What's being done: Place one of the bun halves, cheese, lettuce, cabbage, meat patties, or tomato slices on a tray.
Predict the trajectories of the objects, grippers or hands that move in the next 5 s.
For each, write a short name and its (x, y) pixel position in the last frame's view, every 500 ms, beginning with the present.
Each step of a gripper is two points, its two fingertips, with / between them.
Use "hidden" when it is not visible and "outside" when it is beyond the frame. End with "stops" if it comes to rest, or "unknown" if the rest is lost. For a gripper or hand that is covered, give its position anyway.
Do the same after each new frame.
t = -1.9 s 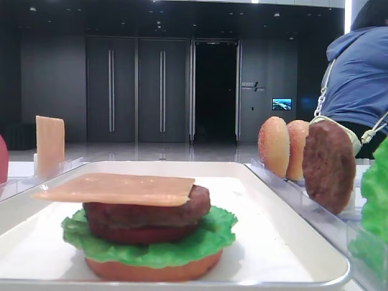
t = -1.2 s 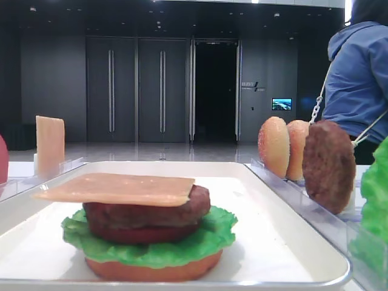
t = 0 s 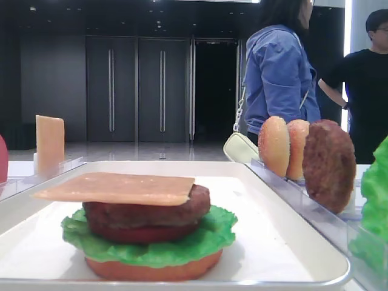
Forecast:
sesame top bun half: (274, 147) (274, 147) (274, 147) (274, 147) (274, 147) (274, 147) (274, 147) (274, 147) (273, 147) (272, 138) (258, 117)
black robot gripper: outside outside (343, 76)/(372, 83) (280, 78)/(323, 85) (246, 88)/(289, 95) (251, 97)/(293, 104) (252, 112)/(293, 118) (248, 126)/(289, 132) (259, 135)/(284, 136) (260, 125)/(282, 126) (246, 97)/(269, 102)

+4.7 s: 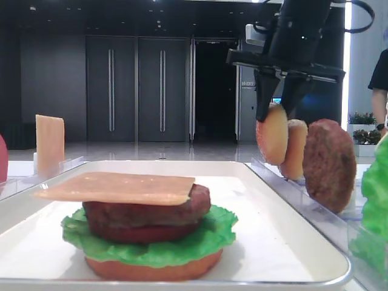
sesame top bun half: (272, 135) (247, 103) (222, 71) (175, 69) (119, 94) (106, 113) (122, 132) (127, 141) (136, 152) (144, 168) (144, 168)
black robot gripper: (260, 121)/(281, 121) (235, 78)/(260, 87) (210, 36)/(239, 52) (165, 16)/(206, 45) (118, 36)/(162, 74) (111, 58)/(154, 96) (128, 80)/(172, 114) (131, 84)/(179, 134) (134, 88)/(187, 160) (187, 69)/(234, 125) (256, 46)/(303, 90)

